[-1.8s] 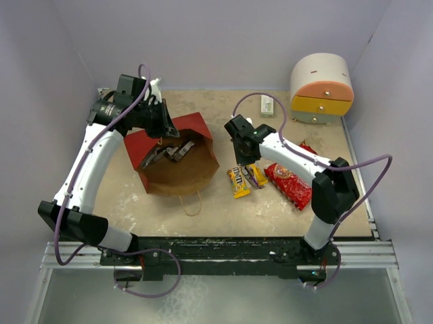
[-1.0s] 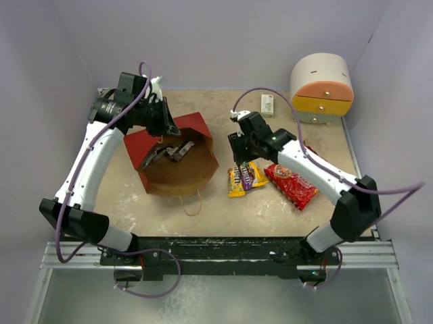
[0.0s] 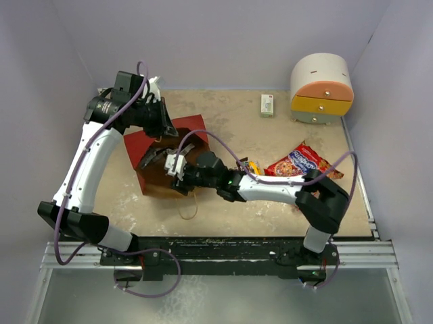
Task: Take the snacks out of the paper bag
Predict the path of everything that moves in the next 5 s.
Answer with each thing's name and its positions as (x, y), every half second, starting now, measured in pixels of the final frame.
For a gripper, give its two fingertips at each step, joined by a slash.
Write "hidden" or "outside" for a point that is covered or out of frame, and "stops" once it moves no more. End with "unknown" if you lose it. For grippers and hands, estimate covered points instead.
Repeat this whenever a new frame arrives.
brown candy packet: (185, 151) (186, 150) (187, 150) (188, 148) (190, 147) hidden (181, 175) (185, 177) (185, 176) hidden hidden
robot's right gripper: (168, 185)/(171, 172) (162, 168)/(166, 157) (170, 166)/(176, 154) (171, 160)/(177, 152) (180, 153)/(180, 153) (177, 160)/(177, 160) (186, 175)/(186, 175) (190, 180)/(190, 180) (190, 177)/(191, 176) (186, 182)/(194, 171) (175, 168)/(188, 157)

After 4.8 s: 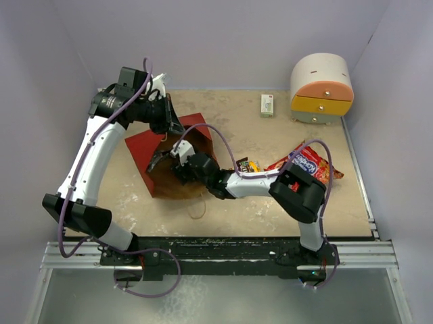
brown candy packet: hidden hidden hidden hidden hidden (220, 164) (254, 164) (254, 175) stops
robot's right gripper: (176, 171)/(187, 159) (181, 174)/(191, 164) (183, 172)/(188, 167) (187, 176)/(191, 172) (198, 176)/(201, 173) (225, 168)/(228, 166) (255, 167)/(258, 166) (253, 171)/(256, 171) (245, 168)/(258, 167) (218, 170)/(230, 162) (181, 190)/(183, 172)

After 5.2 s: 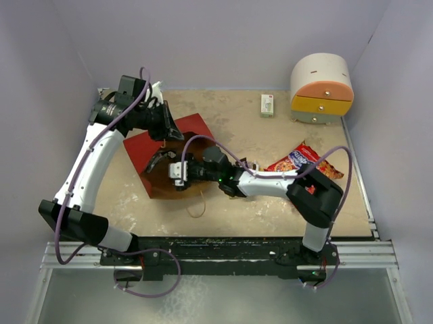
silver snack packet: (155, 161) (154, 163) hidden (158, 160) (176, 165) (195, 171) hidden hidden hidden (264, 153) (264, 153)
robot's left gripper: (184, 137)/(184, 137) (187, 137)/(187, 137) (187, 138)/(187, 138) (185, 137)/(185, 137) (186, 134)/(186, 134) (187, 135)/(187, 135) (188, 135)/(188, 135) (188, 148)/(188, 148) stops
robot's right gripper: (169, 179)/(168, 161) (163, 172)/(159, 157) (159, 162)/(157, 155) (166, 159)/(166, 159) (176, 163)/(176, 163) (198, 176)/(198, 176) (242, 172)/(242, 172) (264, 170)/(264, 170) (264, 146)/(264, 146) (262, 154)/(269, 151) (244, 148)/(259, 142)

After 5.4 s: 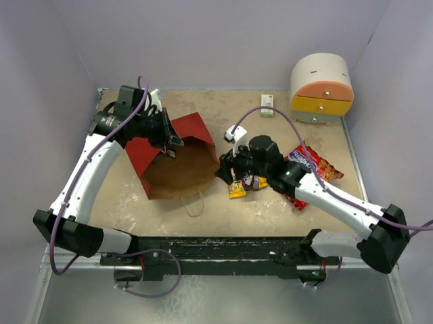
light blue snack packet: hidden hidden hidden hidden hidden hidden hidden (174, 175) (216, 165) hidden hidden
robot's right gripper: (216, 172)/(226, 162) (179, 191)/(182, 175) (159, 182)/(157, 164) (151, 168)/(149, 153) (149, 163)/(147, 155) (149, 163)/(148, 161) (157, 173)/(157, 173) (183, 178)/(183, 178) (225, 175)/(225, 175) (260, 139)/(260, 139) (270, 141)/(270, 141)

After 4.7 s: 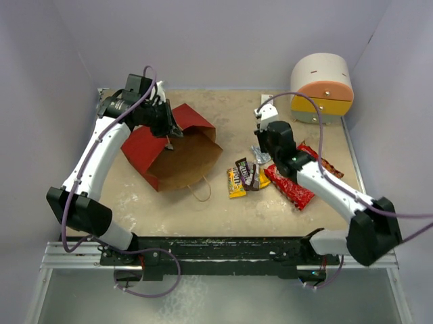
red paper bag: (172, 148) (171, 151) (171, 153) (170, 154) (168, 156) (168, 159) (169, 161) (174, 161) (176, 163) (179, 163) (176, 160)
dark foil snack bar: (167, 146) (167, 147) (166, 148) (166, 149) (166, 150) hidden hidden hidden hidden hidden (185, 169)
robot's left gripper: (183, 135)/(183, 135) (185, 138)/(185, 138) (183, 144)/(183, 144) (183, 144)/(183, 144) (183, 144)/(183, 144) (179, 144)/(179, 144) (185, 147)/(185, 147) (185, 147)/(185, 147) (185, 146)/(185, 146) (187, 140)/(187, 140) (183, 133)/(183, 133)
robot's right gripper: (263, 135)/(263, 135) (272, 143)/(272, 143) (254, 152)/(264, 147) (223, 165)/(232, 154) (179, 186)/(181, 168) (162, 167)/(164, 151) (167, 158)/(169, 145) (171, 155)/(172, 152) (173, 162)/(173, 162) (181, 180)/(181, 180) (195, 168)/(195, 168)

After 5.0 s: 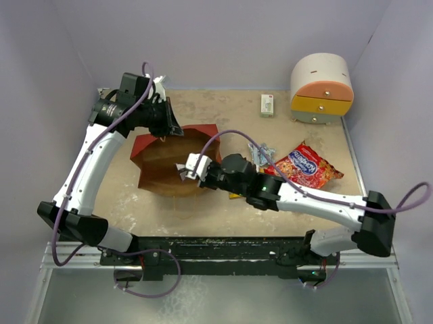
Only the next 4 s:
red paper bag: (176, 160) (176, 155) (177, 156) (185, 159) (192, 149) (185, 146) (175, 147) (171, 147) (169, 147)
dark foil snack bar: (183, 171) (212, 143) (258, 126) (258, 151) (259, 151) (262, 153) stops
robot's left gripper: (183, 133)/(183, 133) (181, 131)/(181, 131) (180, 132)/(180, 132) (197, 122)/(197, 122) (190, 120)/(190, 120) (159, 123)/(168, 118) (128, 130)/(153, 121) (103, 121)/(132, 110) (89, 100)/(121, 101)
robot's right gripper: (194, 170)/(194, 170) (224, 147)/(224, 147) (264, 134)/(264, 134) (263, 158)/(263, 158) (263, 154)/(265, 154) (257, 151)/(265, 150) (253, 128)/(277, 125) (269, 121)/(296, 117) (332, 116)/(361, 113)

